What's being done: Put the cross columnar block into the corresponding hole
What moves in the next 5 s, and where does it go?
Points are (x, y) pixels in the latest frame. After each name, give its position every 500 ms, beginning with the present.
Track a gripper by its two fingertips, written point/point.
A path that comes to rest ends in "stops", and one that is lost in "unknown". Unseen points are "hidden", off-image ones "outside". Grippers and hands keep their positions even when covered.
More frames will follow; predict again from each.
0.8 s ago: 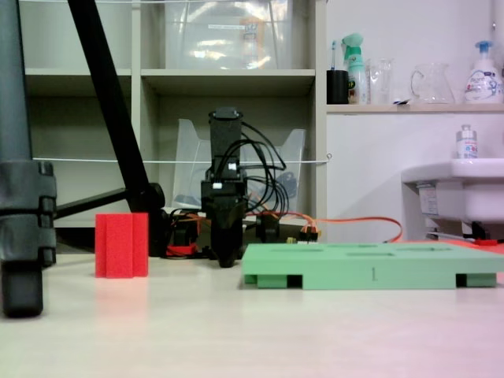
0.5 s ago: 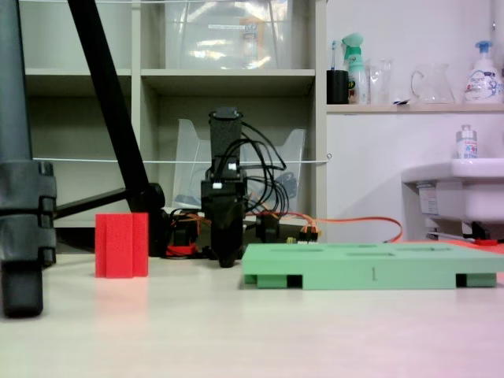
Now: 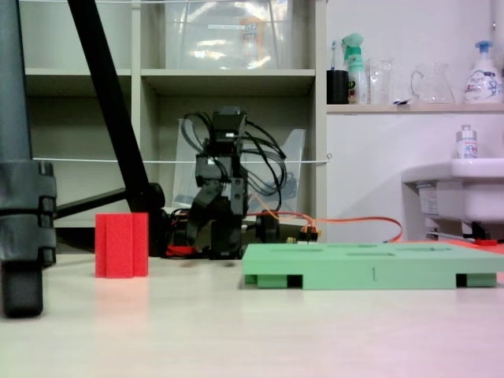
red cross-shaped block: (121, 245) (121, 245) (121, 245) (121, 245) (120, 245) (146, 242) (232, 221) (332, 195) (384, 196) (404, 213) (424, 231)
gripper: (196, 251)/(222, 252) (135, 191)/(183, 196) (104, 207)/(157, 212) (93, 230)/(148, 233) (90, 249)/(142, 251) (122, 244)/(167, 242) (172, 183)/(215, 182) (293, 176)/(336, 164) (382, 198)/(422, 184) (394, 213)/(435, 198) (404, 227)/(446, 211)

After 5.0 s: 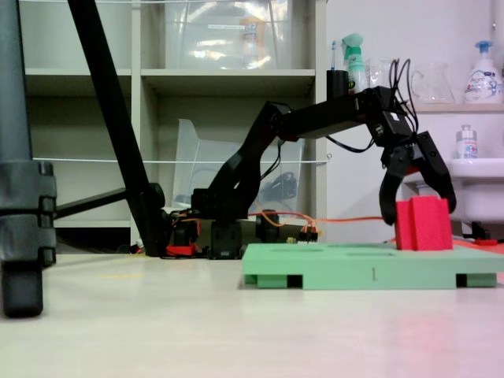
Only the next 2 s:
red cross-shaped block: (424, 231) (425, 241) stops
gripper: (404, 227)/(446, 211) (403, 219)/(451, 201) (279, 79)/(322, 83) (172, 51)/(199, 78) (186, 191)/(198, 221)

